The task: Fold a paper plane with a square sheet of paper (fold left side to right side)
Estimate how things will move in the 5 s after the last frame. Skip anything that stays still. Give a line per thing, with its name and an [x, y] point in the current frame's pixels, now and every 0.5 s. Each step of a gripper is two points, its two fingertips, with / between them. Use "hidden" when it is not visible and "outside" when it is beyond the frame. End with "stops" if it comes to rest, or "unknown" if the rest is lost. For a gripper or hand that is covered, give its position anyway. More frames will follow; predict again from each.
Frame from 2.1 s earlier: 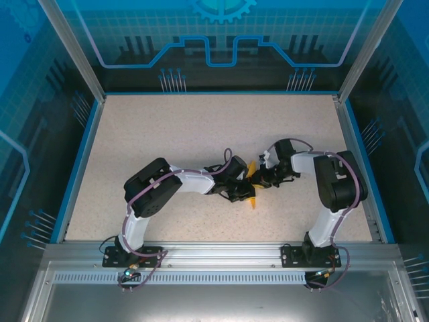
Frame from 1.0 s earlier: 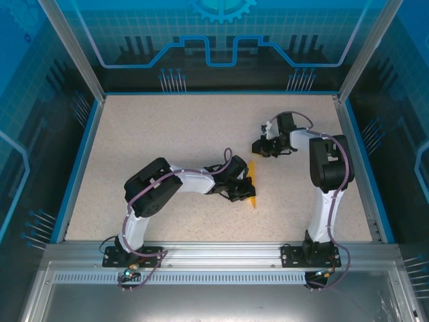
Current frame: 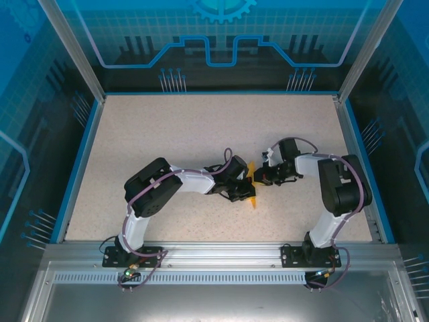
robot's left gripper: [254, 197]/[254, 197] [250, 193]/[253, 191] [248, 175]/[248, 175] [249, 178]/[250, 178] stops
robot's right gripper: [252, 181]/[252, 181] [252, 183]/[252, 183] [252, 183]/[252, 183] [252, 183]/[252, 183] [251, 186]/[251, 186] [248, 201]/[248, 201] [247, 204]/[247, 204] stops

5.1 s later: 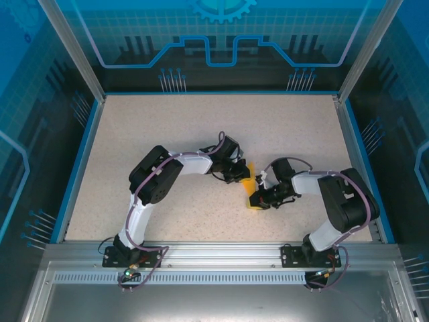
orange folded paper: [248, 181] [248, 181] [248, 181] [248, 181] [247, 181] [247, 181] [246, 181] [241, 183] [238, 187] stops
robot's left gripper: [248, 179]/[248, 179] [248, 179]/[248, 179] [248, 179]/[248, 179] [248, 179]/[248, 179] [246, 177]/[250, 175] [219, 159]/[228, 155] [203, 174]/[213, 170] [195, 169]/[205, 165] [189, 170]/[201, 165] [189, 170]/[201, 166] [185, 171]/[199, 166]
robot's right gripper: [249, 207]/[249, 207] [252, 213]/[252, 213] [252, 202]/[252, 202] [254, 208]/[254, 208] [262, 202]/[265, 203] [250, 193]/[258, 190] [250, 188]/[254, 186] [245, 174]/[245, 174] [250, 191]/[251, 191] [250, 189]/[257, 186] [237, 204]/[243, 197]

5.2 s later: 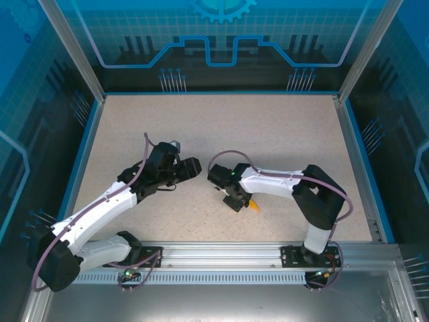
orange folded paper: [237, 190] [238, 191] [241, 189] [247, 183] [249, 172] [248, 157] [246, 142] stops
robot's left gripper: [184, 172]/[198, 166] [183, 172]/[198, 167] [183, 172]/[198, 167] [183, 173]/[198, 168] [183, 173]/[198, 168] [183, 173]/[198, 168] [181, 173]/[201, 168] [184, 176]/[204, 172] [184, 177]/[205, 173] [185, 170]/[204, 164] [175, 161]/[193, 152]
robot's right gripper: [237, 205]/[243, 196] [242, 200]/[247, 192] [246, 195]/[248, 192] [250, 185]/[250, 185] [251, 189]/[253, 187] [250, 192]/[254, 190] [247, 157]/[247, 157] [249, 147]/[249, 147] [248, 150]/[250, 150] [248, 151]/[252, 151] [251, 144]/[262, 143]

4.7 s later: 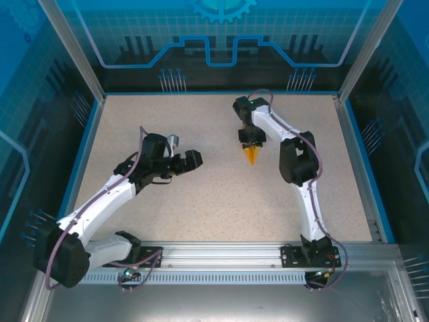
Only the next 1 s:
robot's left gripper: [183, 167]/[201, 160] [158, 153]/[178, 144] [133, 156]/[158, 153]
robot's right gripper: [249, 149]/[255, 148] [266, 142]/[283, 141] [294, 163]/[317, 167]

